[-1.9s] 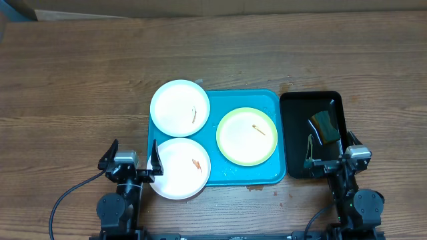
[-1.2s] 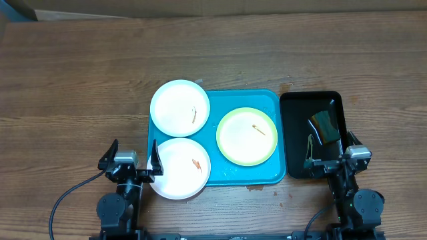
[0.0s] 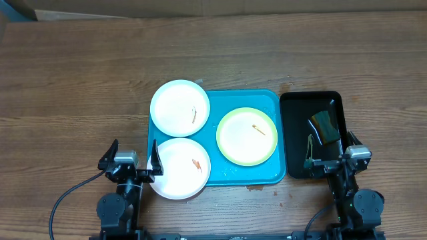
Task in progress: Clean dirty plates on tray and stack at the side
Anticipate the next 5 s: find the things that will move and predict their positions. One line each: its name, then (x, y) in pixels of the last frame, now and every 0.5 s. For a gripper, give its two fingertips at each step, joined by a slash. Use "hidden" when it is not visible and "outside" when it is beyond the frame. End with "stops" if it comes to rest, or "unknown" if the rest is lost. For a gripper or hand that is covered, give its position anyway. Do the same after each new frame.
robot's left gripper: (118, 141)/(154, 141) (118, 141)/(154, 141) (118, 141)/(154, 140) (118, 141)/(153, 140) (118, 141)/(153, 140) (119, 140)/(155, 141) (119, 140)/(155, 141) (119, 140)/(155, 141) (128, 137)/(164, 142) (160, 112)/(190, 115) (201, 130)/(222, 127)
robot's right gripper: (311, 136)/(347, 133) (309, 137)/(344, 132) (321, 123)/(358, 123) (303, 92)/(338, 95) (299, 97)/(332, 101) (305, 92)/(339, 96) (324, 90)/(357, 98) (323, 95)/(357, 104) (322, 100)/(355, 109) (314, 115)/(346, 124) (311, 118)/(341, 127)

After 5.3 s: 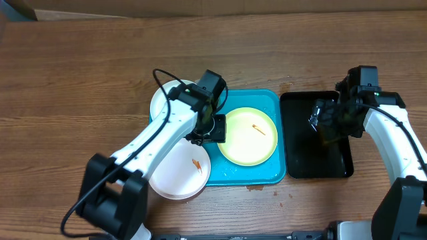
yellow-green plate: (247, 137) (247, 137) (246, 137) (241, 135) stops
robot's left gripper: (207, 139)/(222, 138) (213, 141)/(218, 140) (216, 139)/(217, 139) (209, 131)/(209, 131) (207, 129)/(216, 130) (209, 131)/(219, 131) stops
robot's right gripper: (311, 118)/(340, 127) (311, 118)/(340, 127) (311, 118)/(340, 127) (310, 123)/(338, 131) (308, 123)/(337, 129) (313, 130)/(333, 133) (305, 133)/(324, 138) (309, 132)/(330, 137) (312, 134)/(332, 139) (320, 141)/(321, 141) (314, 126)/(334, 130)

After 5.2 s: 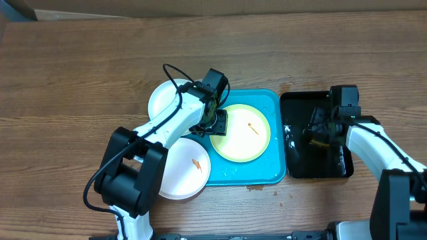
green and yellow sponge: (321, 132) (320, 132) (319, 133) (318, 136) (317, 143) (317, 149) (317, 149) (317, 148) (316, 142) stops
robot's right gripper: (315, 120)/(334, 125) (314, 117)/(332, 122) (321, 119)/(321, 119) (310, 128)/(323, 131) (308, 136)/(322, 140) (306, 136)/(323, 140) (308, 140)/(324, 144) (314, 147)/(315, 147) (308, 135)/(321, 139) stops

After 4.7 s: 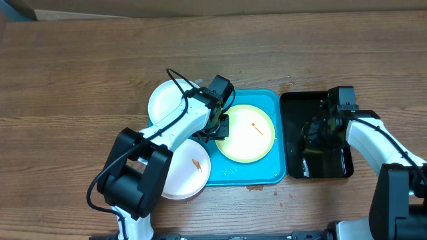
green and yellow sponge: (315, 139) (316, 137) (317, 128) (312, 127) (310, 126) (308, 124) (300, 122) (270, 119) (261, 126) (252, 133) (261, 132)
robot's right gripper: (306, 135)/(322, 139) (314, 135)/(314, 136) (323, 121)/(323, 121) (318, 121)/(318, 121) (316, 120)/(316, 120) (314, 120)/(314, 120) (298, 115)/(298, 115) (270, 119)/(270, 119) (266, 128)/(266, 128) (256, 134)/(256, 134) (247, 125)/(247, 125)

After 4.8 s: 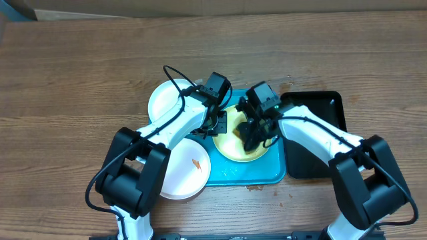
yellow-green plate: (243, 133) (243, 133) (243, 133) (243, 133) (243, 133) (243, 133) (243, 133) (243, 135) (251, 106) (277, 94) (306, 100)
green and yellow sponge: (246, 137) (284, 125) (313, 117) (319, 125) stops
robot's left gripper: (213, 131)/(213, 131) (212, 131)/(214, 131) (209, 130)/(217, 130) (209, 130)/(217, 130) (208, 131)/(218, 131) (209, 131)/(216, 131) (211, 132)/(216, 132) (215, 133)/(215, 133) (220, 103)/(220, 103) (243, 85)/(243, 85) (279, 98)/(279, 98)
robot's right gripper: (246, 137)/(246, 137) (276, 118)/(276, 118) (312, 116)/(312, 116) (310, 123)/(325, 126) (327, 89)/(358, 101) (342, 91)/(373, 105) stops

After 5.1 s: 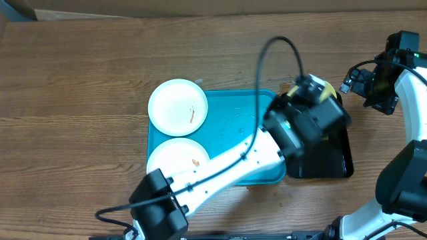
yellow-green plate: (312, 101) (313, 109) (310, 109) (304, 103) (294, 98) (284, 92) (192, 74) (151, 77) (123, 85) (95, 93) (89, 95)
robot's left gripper: (284, 101)/(284, 101) (296, 103)/(296, 103) (296, 101)/(297, 101) (292, 94)/(292, 94) (286, 88)/(286, 89) (269, 83)/(269, 83) (170, 68)/(170, 68) (74, 93)/(74, 93) (79, 108)/(85, 101) (80, 97)/(80, 97) (91, 111)/(91, 110)

